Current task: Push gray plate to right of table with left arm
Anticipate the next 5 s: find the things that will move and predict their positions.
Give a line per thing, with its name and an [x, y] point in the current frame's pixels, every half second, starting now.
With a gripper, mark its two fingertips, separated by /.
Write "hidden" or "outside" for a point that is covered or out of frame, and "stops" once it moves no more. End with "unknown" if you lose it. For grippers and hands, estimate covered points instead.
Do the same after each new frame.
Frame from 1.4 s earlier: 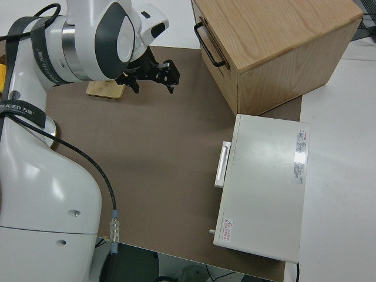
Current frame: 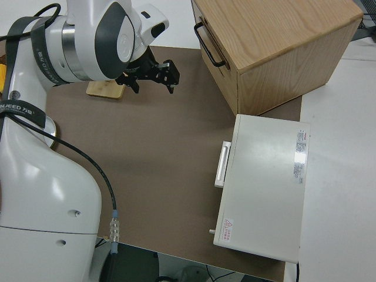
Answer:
gray plate: [34, 130] [34, 130] [34, 130] [34, 130] [34, 130] [34, 130] [34, 131] [35, 132] [35, 133] [51, 141] [74, 149]
left black gripper: [21, 126]/[9, 141] [22, 127]/[9, 140] [22, 129]/[10, 139] [22, 130]/[10, 138] [20, 131]/[12, 137] [18, 133]/[14, 136] [17, 134]/[15, 136] [18, 135]/[15, 137] [18, 136]/[16, 138] [33, 144]/[31, 146] [56, 151]/[54, 154]

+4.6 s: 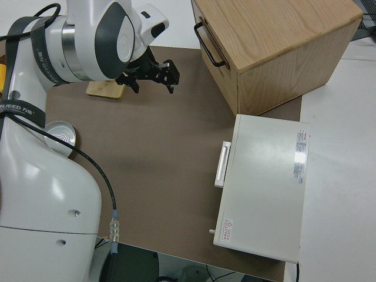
gray plate: [54, 143] [80, 151] [104, 158] [118, 160] [132, 163] [137, 163] stops
left black gripper: [36, 145]/[34, 147] [61, 153]/[59, 156] [85, 160]/[83, 163] [99, 163]/[97, 166] [113, 166]/[112, 169] [119, 165]/[111, 170] [122, 164]/[105, 170] [107, 155]/[85, 161] [79, 145]/[57, 149] [52, 136]/[30, 141] [36, 130]/[15, 136]

